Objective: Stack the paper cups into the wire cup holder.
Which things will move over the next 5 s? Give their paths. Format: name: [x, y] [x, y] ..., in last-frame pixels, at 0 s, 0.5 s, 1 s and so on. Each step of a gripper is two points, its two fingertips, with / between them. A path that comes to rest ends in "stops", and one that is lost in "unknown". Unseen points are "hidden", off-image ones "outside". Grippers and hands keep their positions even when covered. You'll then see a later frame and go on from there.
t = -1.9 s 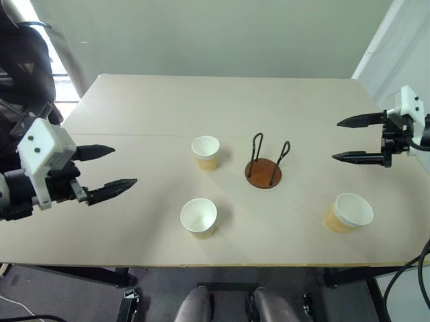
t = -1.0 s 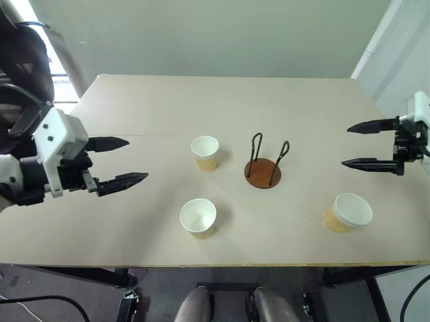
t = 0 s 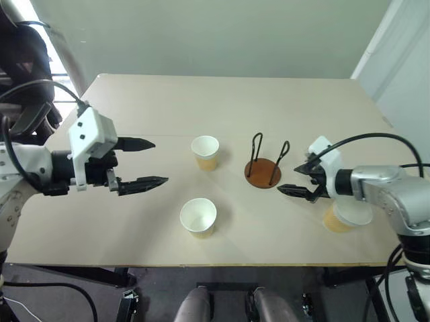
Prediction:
wire cup holder with wooden base: [265, 165] [265, 165] [264, 180] [263, 199] [263, 214] stops
yellow paper cup: [348, 213] [348, 213] [348, 213] [348, 213] [348, 213] [349, 214] [351, 215] [351, 215] [351, 215] [350, 209] [334, 115]
left gripper: [156, 146]/[169, 178] [151, 145]/[165, 178] [152, 144]/[166, 178] [154, 144]/[168, 178] [157, 144]/[170, 178] [172, 151]/[177, 191] [187, 159]/[183, 204] [192, 163]/[187, 206] [191, 163]/[186, 207] [188, 160]/[185, 204] [185, 160]/[183, 203]
right gripper: [294, 170]/[277, 188] [276, 164]/[263, 176] [273, 178]/[265, 187] [273, 198]/[270, 204] [273, 214]/[274, 219] [311, 189]/[310, 212] [349, 164]/[346, 205] [349, 198]/[345, 235] [346, 212]/[344, 238] [352, 212]/[345, 225] [353, 119]/[333, 134]

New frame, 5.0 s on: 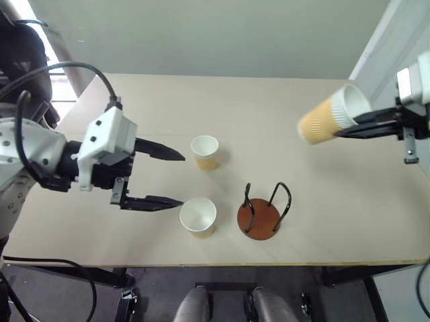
yellow paper cup: [334, 115] [282, 178] [279, 181] [277, 183] [272, 204] [271, 208] [271, 208] [271, 208] [271, 208] [271, 208] [275, 211]
yellow paper cup: [200, 218] [200, 218] [200, 218] [200, 218] [200, 218] [200, 218] [200, 218] [197, 219] [196, 214] [238, 165] [270, 168]
left gripper: [185, 160]/[183, 203] [184, 166]/[182, 210] [184, 167]/[182, 211] [185, 168]/[183, 212] [190, 183]/[180, 228] [196, 207]/[175, 248] [201, 219]/[176, 255] [196, 229]/[184, 249] [190, 220]/[191, 236] [228, 166]/[233, 187] [259, 170]/[260, 187]
right gripper: [353, 119]/[333, 134] [298, 180]/[289, 197] [292, 185]/[285, 199] [287, 188]/[282, 201] [308, 164]/[311, 199] [335, 156]/[331, 200] [355, 154]/[346, 201] [359, 155]/[349, 203] [363, 159]/[353, 209] [368, 157]/[357, 211] [370, 159]/[356, 216]

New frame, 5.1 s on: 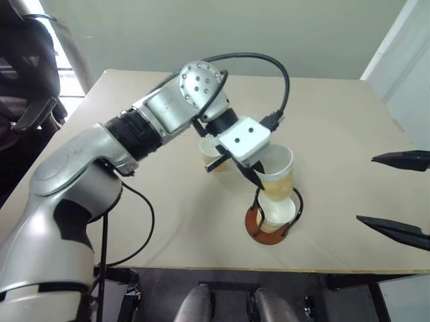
yellow paper cup: [275, 172] [276, 183] [276, 194] [276, 205] [282, 207] [284, 207] [284, 207] [284, 207] [284, 207] [284, 207] [280, 207]
yellow paper cup: [213, 154] [213, 154] [213, 154] [213, 154] [219, 154] [219, 154] [214, 153] [243, 122] [284, 172] [283, 178] [279, 187]
left gripper: [265, 174]/[264, 190] [273, 170]/[264, 190] [283, 164]/[263, 188] [293, 157]/[263, 186] [233, 147]/[221, 174] [218, 150]/[211, 173] [216, 155]/[216, 162] [237, 123]/[241, 133] [272, 175]/[271, 187] [274, 181]/[272, 191] [258, 161]/[252, 180]
right gripper: [371, 160]/[356, 217] [373, 159]/[356, 215] [375, 159]/[357, 214] [376, 158]/[357, 213] [376, 152]/[360, 205] [374, 154]/[358, 207] [376, 154]/[358, 207] [398, 168]/[384, 221] [426, 169]/[405, 223] [425, 173]/[401, 227] [421, 170]/[400, 219]

